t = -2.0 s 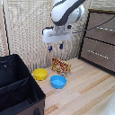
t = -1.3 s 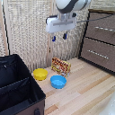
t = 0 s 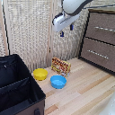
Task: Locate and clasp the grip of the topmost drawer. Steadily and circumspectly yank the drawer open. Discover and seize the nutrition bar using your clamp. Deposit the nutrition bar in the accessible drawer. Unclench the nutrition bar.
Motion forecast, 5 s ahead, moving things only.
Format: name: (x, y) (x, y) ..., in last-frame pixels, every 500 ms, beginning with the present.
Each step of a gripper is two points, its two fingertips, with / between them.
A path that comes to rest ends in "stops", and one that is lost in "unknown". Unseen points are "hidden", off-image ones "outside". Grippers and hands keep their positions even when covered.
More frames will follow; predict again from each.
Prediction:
gripper: (71, 30)/(63, 36) (73, 31)/(66, 37) (76, 30)/(70, 38) (78, 29)/(74, 38) (82, 28)/(78, 38) (87, 27)/(84, 37) (96, 27)/(92, 37) (102, 26)/(97, 36) (107, 27)/(102, 37) (106, 29)/(101, 38) (107, 28)/(105, 32)

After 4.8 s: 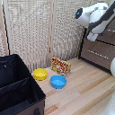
brown fabric drawer with braided handle: (104, 28) (104, 28) (102, 29) (100, 30) (98, 32) (97, 33) stops
gripper: (107, 28)/(103, 34) (106, 29)/(105, 31) (103, 30)/(102, 31) (98, 30)/(97, 32) (94, 32)/(93, 34) (93, 31)/(90, 37) (89, 29)/(85, 39) (86, 31)/(81, 40) (85, 36)/(79, 44) (81, 42)/(74, 48) (76, 46)/(69, 51)

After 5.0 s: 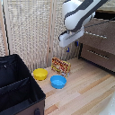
yellow and red nutrition bar box: (61, 67) (61, 67) (61, 67) (61, 67) (61, 67) (61, 67) (62, 62) (63, 58) (65, 50) (68, 37) (71, 22)
gripper: (76, 46)/(69, 51) (72, 50)/(65, 53) (69, 53)/(63, 56) (67, 56)/(61, 58) (66, 60)/(60, 63) (66, 65)/(59, 67) (65, 66)/(61, 67) (64, 62)/(62, 63) (66, 49)/(64, 49) (70, 36)/(67, 36) (73, 22)/(69, 22)

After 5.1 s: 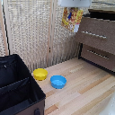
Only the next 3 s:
yellow and red nutrition bar box: (72, 19) (81, 7) (89, 1) (97, 0) (103, 0) (106, 1) (107, 3)
gripper: (73, 19)/(70, 19) (82, 7)/(78, 6) outside outside outside outside outside

